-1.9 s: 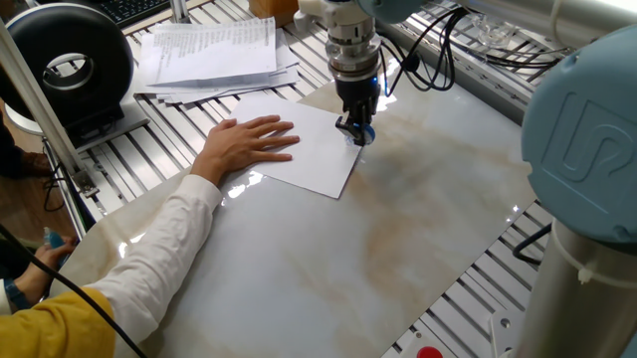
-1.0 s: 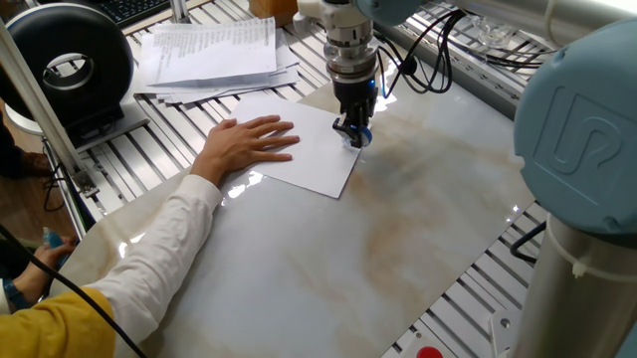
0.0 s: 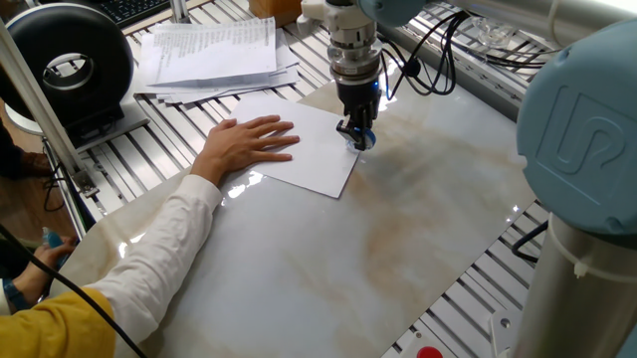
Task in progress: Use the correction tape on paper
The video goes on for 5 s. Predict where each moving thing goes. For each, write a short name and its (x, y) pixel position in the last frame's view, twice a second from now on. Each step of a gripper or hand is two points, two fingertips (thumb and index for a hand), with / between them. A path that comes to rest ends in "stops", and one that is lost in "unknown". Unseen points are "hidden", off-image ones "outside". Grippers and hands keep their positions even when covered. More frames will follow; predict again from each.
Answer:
blue correction tape dispenser: (361, 140) (364, 141) (367, 141) (366, 138) (362, 136) (360, 136) (360, 138) (362, 139) (364, 141) (369, 138) (376, 132)
gripper: (362, 145)/(362, 145) (365, 146)/(365, 146) (368, 147)/(368, 147) (366, 145)/(367, 144) (361, 142)/(362, 142) (360, 142)/(361, 142) (361, 144)/(361, 144) (363, 145)/(363, 145) (365, 146)/(366, 145) (368, 148)/(368, 147) (375, 148)/(375, 148)

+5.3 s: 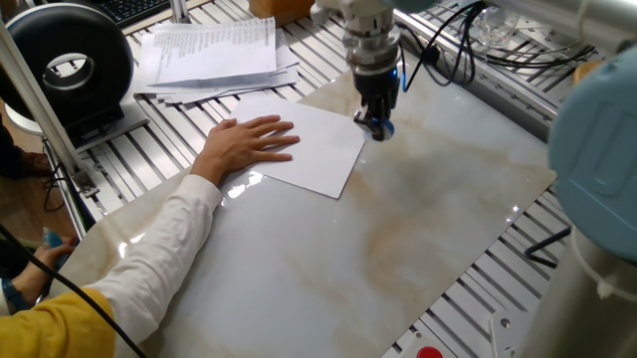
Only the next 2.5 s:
blue correction tape dispenser: (380, 128) (365, 117) (345, 109) (327, 109) (319, 114) (321, 133)
human hand on the right: (236, 121)/(280, 118) (236, 121)/(280, 118) (235, 122)/(279, 118) (226, 127)/(264, 117) (189, 139)/(208, 120) (177, 144)/(197, 131)
gripper: (380, 137)/(380, 136) (361, 120)/(362, 120) (341, 115)/(343, 113) (321, 120)/(328, 111) (305, 125)/(320, 106) (312, 124)/(323, 108)

